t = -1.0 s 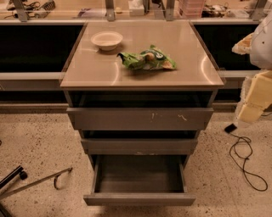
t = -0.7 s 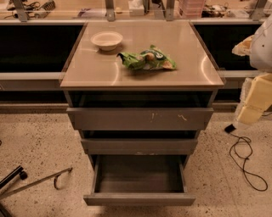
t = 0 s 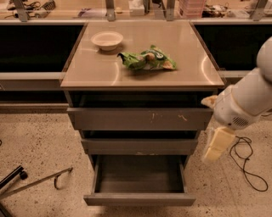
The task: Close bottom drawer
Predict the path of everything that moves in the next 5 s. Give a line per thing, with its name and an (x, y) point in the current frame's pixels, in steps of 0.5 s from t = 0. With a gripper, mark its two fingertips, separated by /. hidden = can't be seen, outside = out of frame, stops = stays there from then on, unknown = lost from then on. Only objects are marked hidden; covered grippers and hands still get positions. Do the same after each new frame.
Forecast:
robot gripper: (201, 102)/(206, 162) (189, 128)/(194, 180) (184, 137)/(190, 186) (179, 154)/(182, 202) (172, 168)/(174, 210) (164, 181)/(167, 215) (162, 184)/(164, 215) (158, 190)/(161, 215) (151, 198)/(152, 215) (150, 198)/(150, 215) (146, 198)/(147, 215)

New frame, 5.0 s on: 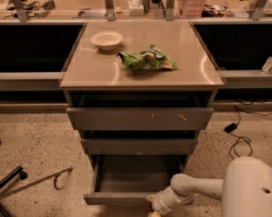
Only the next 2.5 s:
gray drawer: (139, 178) (139, 174) (139, 174) (139, 168) (139, 163) (139, 161)
robot gripper: (146, 198)/(147, 215) (143, 191)/(145, 215) (142, 191)/(144, 215) (141, 183)/(143, 211) (140, 175)/(141, 206) (138, 171)/(138, 201)

